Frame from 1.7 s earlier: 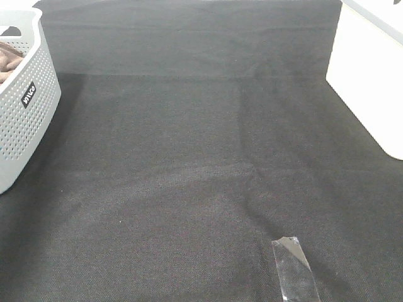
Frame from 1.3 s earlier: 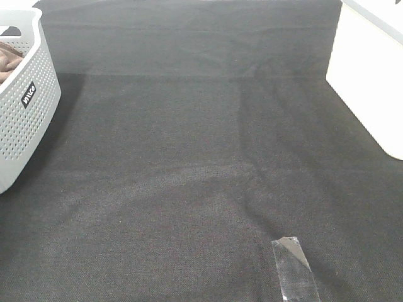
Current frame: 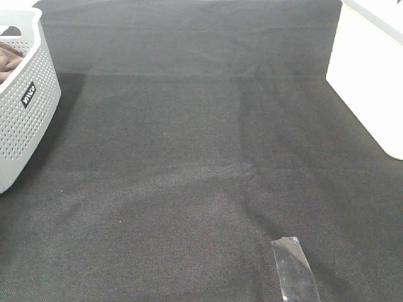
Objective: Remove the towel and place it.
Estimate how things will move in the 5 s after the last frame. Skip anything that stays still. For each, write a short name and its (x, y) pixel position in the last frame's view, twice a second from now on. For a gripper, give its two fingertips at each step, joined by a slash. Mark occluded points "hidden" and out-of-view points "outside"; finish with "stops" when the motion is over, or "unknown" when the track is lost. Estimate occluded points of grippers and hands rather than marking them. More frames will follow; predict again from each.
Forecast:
brown towel: (8, 62) (8, 62) (7, 60) (6, 52) (13, 43) (44, 35) (68, 34) (72, 36) stops
right gripper: outside outside outside outside outside (290, 61)/(293, 50) (178, 42)/(180, 32) (126, 26)/(129, 18) (121, 10)/(125, 4) (102, 18)/(109, 13) (107, 23)/(112, 20)

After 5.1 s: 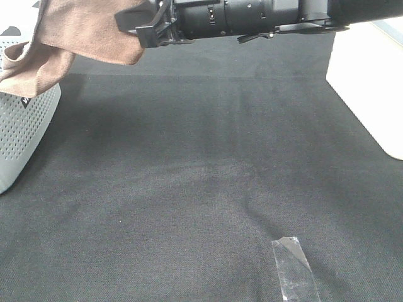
brown towel: (74, 38) (78, 45) (88, 39) (104, 37) (132, 43) (160, 48) (170, 47) (172, 43) (167, 42) (165, 42) (170, 44)
right gripper: (116, 22)/(118, 19) (115, 38)/(117, 35) outside outside outside outside outside outside outside outside outside

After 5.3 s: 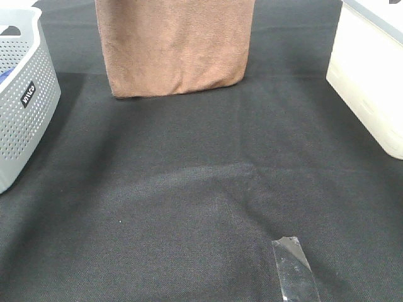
brown towel: (174, 45) (189, 48) (188, 50) (187, 48) (197, 56) (208, 80) (203, 153) (198, 207) (202, 221) stops
right gripper: outside outside outside outside outside (347, 33)/(351, 33) (379, 121)/(383, 123) outside outside outside outside

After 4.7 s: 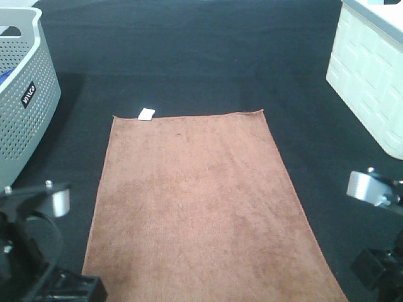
left gripper: outside outside outside outside outside outside (20, 233)/(86, 244) (27, 153)/(80, 162) (50, 116)/(93, 121) (79, 119)/(115, 122) (100, 133)/(132, 133)
right gripper: outside outside outside outside outside outside (337, 196)/(387, 200) (331, 141)/(374, 150) (304, 105)/(339, 115) (274, 99)/(302, 106) (259, 116)/(285, 122)

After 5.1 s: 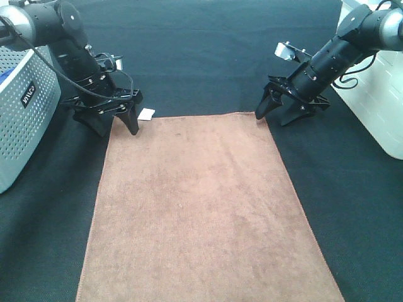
brown towel: (201, 219) (201, 219) (201, 219) (201, 215) (202, 197) (202, 193) (203, 198) (203, 202) stops
left gripper: (103, 135)/(135, 134) (112, 135)/(142, 132) (132, 135)/(135, 135) (129, 112)/(132, 111) (135, 77)/(138, 76) (140, 68)/(143, 66) (149, 76)/(152, 74) (152, 79)/(155, 77) (153, 81)/(158, 79) (110, 49)/(144, 56) outside
right gripper: (258, 118)/(282, 125) (242, 117)/(266, 121) (251, 121)/(254, 122) (251, 101)/(254, 101) (253, 58)/(257, 59) (255, 48)/(259, 49) (257, 59)/(261, 60) (258, 69)/(262, 70) (252, 76)/(260, 79) (261, 28)/(292, 23) outside

